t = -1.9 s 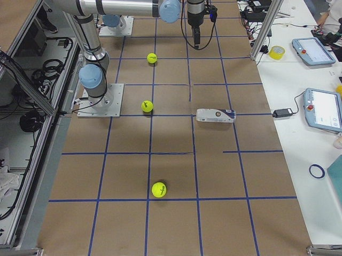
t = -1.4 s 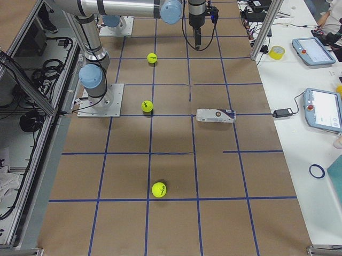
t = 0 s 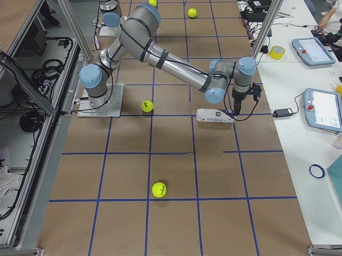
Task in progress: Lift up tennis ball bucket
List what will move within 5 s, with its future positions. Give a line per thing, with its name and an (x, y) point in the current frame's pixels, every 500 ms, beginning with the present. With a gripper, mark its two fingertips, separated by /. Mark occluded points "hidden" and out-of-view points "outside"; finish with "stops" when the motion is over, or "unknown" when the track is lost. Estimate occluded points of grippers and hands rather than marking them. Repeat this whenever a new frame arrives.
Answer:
white tennis ball can: (216, 116) (216, 116) (216, 116) (213, 96) (209, 74) (209, 67) (209, 60) (206, 62) (203, 63) stops
left gripper: (236, 116)/(235, 111) (235, 120)/(234, 115) (233, 122)/(232, 116) (231, 99)/(229, 94) (228, 72)/(225, 69) (219, 60)/(215, 58) (211, 50)/(205, 50) (208, 51)/(202, 51) (205, 52)/(199, 52) (203, 49)/(197, 50) (204, 43)/(198, 43)

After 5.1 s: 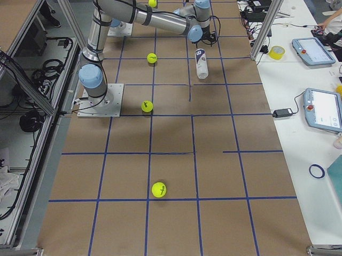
white tennis ball can: (201, 63) (201, 63) (201, 63) (201, 63) (201, 64) (201, 64) (204, 62) (206, 59) (211, 43) (215, 27) (210, 32)
left gripper: (204, 41)/(198, 41) (201, 43)/(197, 42) (198, 44)/(196, 42) (195, 46)/(195, 43) stops
right gripper: outside outside outside (203, 37)/(202, 34) (202, 43)/(201, 40) (202, 50)/(200, 46) (203, 48)/(202, 45) (206, 44)/(205, 41) (211, 29)/(210, 26) (216, 16)/(215, 12) (212, 21)/(211, 17)

